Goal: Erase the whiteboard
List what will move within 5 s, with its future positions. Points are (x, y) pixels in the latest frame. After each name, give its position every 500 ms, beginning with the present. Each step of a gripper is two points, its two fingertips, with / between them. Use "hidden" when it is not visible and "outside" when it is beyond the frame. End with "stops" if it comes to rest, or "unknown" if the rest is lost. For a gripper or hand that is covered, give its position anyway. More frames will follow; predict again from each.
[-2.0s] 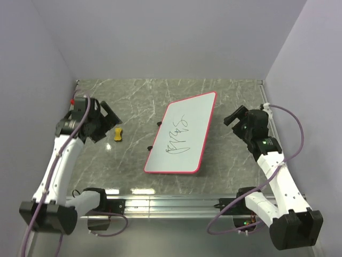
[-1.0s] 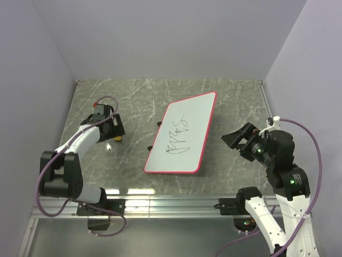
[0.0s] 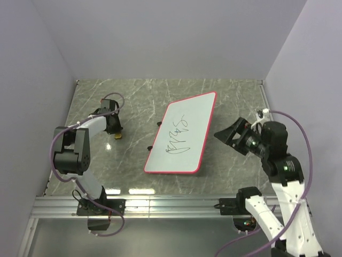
yellow bone-shaped eraser: (118, 133) (139, 110) (176, 111) (188, 120) (178, 123) (176, 121) (192, 114) (173, 115) (175, 122) (167, 127) (166, 131)
robot's left gripper: (118, 131)/(119, 131) (142, 100)/(142, 100) (180, 115)/(181, 115) (192, 118)/(192, 118) (176, 123)/(177, 123) (174, 122)/(174, 121) (197, 114)/(198, 114) (170, 116)/(170, 116) (186, 122)/(187, 122) (183, 129)/(184, 129) (163, 130)/(164, 130)
robot's right gripper: (215, 133)/(227, 141) (206, 118)/(217, 126) (202, 121)/(205, 123) (201, 121)/(201, 121) stops

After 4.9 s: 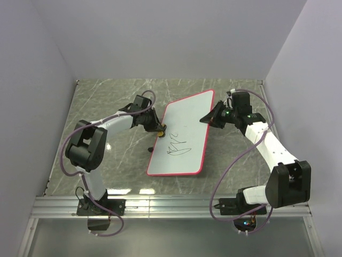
yellow bone-shaped eraser: (162, 131) (183, 132) (173, 138) (189, 136) (186, 130) (179, 123) (172, 131) (170, 133) (164, 134) (165, 144) (179, 151)
robot's left gripper: (163, 130)/(163, 130) (183, 130)/(183, 129) (173, 137)/(174, 137) (174, 136)/(175, 136) (193, 128)/(194, 128) (177, 121)/(178, 121) (174, 134)/(175, 134) (171, 133)/(171, 132) (166, 134)/(166, 133) (163, 142)/(164, 142) (179, 154)/(180, 154)

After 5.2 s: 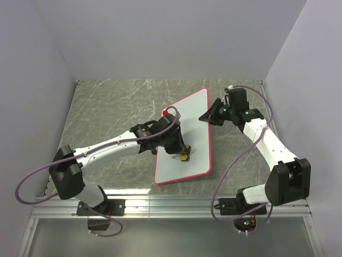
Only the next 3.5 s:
yellow bone-shaped eraser: (185, 153) (176, 155) (164, 157) (150, 145) (129, 134) (128, 147) (135, 144) (135, 144)
robot's left gripper: (187, 152)/(187, 152) (194, 150)/(194, 150) (163, 157)/(164, 156) (158, 147)/(158, 146) (127, 138)/(128, 138) (118, 151)/(129, 143) (116, 146)/(131, 136) (111, 117)/(127, 106)
robot's right gripper: (200, 119)/(200, 119) (201, 119)/(201, 119) (200, 118)/(200, 118) (200, 117)/(200, 117) (200, 118)/(200, 118) (195, 112)/(205, 121) (207, 112)/(219, 118) (221, 114)/(233, 120)

